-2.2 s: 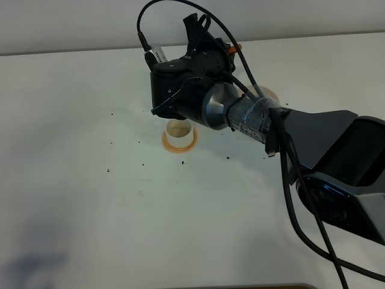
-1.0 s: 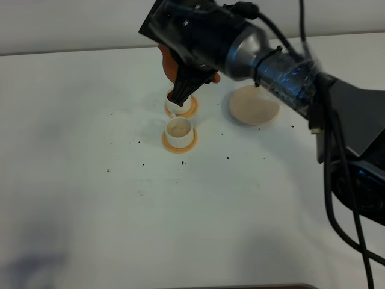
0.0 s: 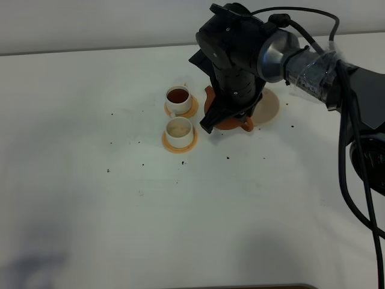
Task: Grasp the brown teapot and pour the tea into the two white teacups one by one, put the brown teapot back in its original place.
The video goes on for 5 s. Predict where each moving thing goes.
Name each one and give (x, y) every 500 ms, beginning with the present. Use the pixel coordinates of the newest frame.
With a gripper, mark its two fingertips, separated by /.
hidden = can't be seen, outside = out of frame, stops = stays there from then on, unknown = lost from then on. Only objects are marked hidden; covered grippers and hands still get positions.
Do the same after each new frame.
brown teapot: (227, 109) (214, 94) (223, 125) hidden hidden (212, 115) (211, 113) (208, 105) (207, 98) (206, 92) (206, 89)
black robot gripper: (239, 121)/(245, 116) (228, 108)/(234, 102) (240, 139)/(245, 132) (235, 135)/(238, 127) (232, 129)/(233, 121) (232, 116)/(231, 108) (231, 112)/(229, 104) (227, 101)/(223, 93) (226, 92)/(221, 85) (226, 83)/(219, 77) (225, 80)/(218, 74)

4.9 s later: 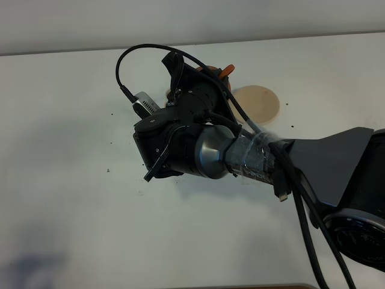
brown teapot: (206, 90) (207, 87) (207, 85) (208, 85) (208, 85) (208, 85) (207, 85) (216, 74) (226, 62) (236, 62) (245, 83)
black robot gripper: (226, 81)/(218, 74) (224, 79)/(217, 72) (224, 77)/(216, 71) (224, 76)/(216, 70) (224, 76)/(217, 70) (224, 76)/(216, 70) (223, 76)/(215, 70) (232, 75)/(230, 69) (242, 73)/(245, 67) (250, 79)/(257, 74) (255, 99)/(262, 95)

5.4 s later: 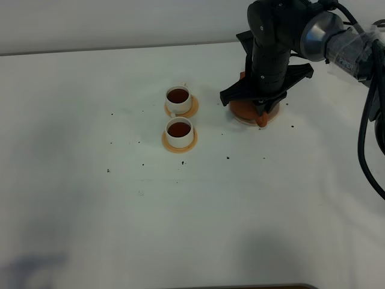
black robot gripper: (258, 115)/(266, 113) (259, 115)/(266, 113) (260, 103)/(282, 105) (293, 122)/(320, 116) (315, 135)/(345, 123) outside outside outside outside outside outside

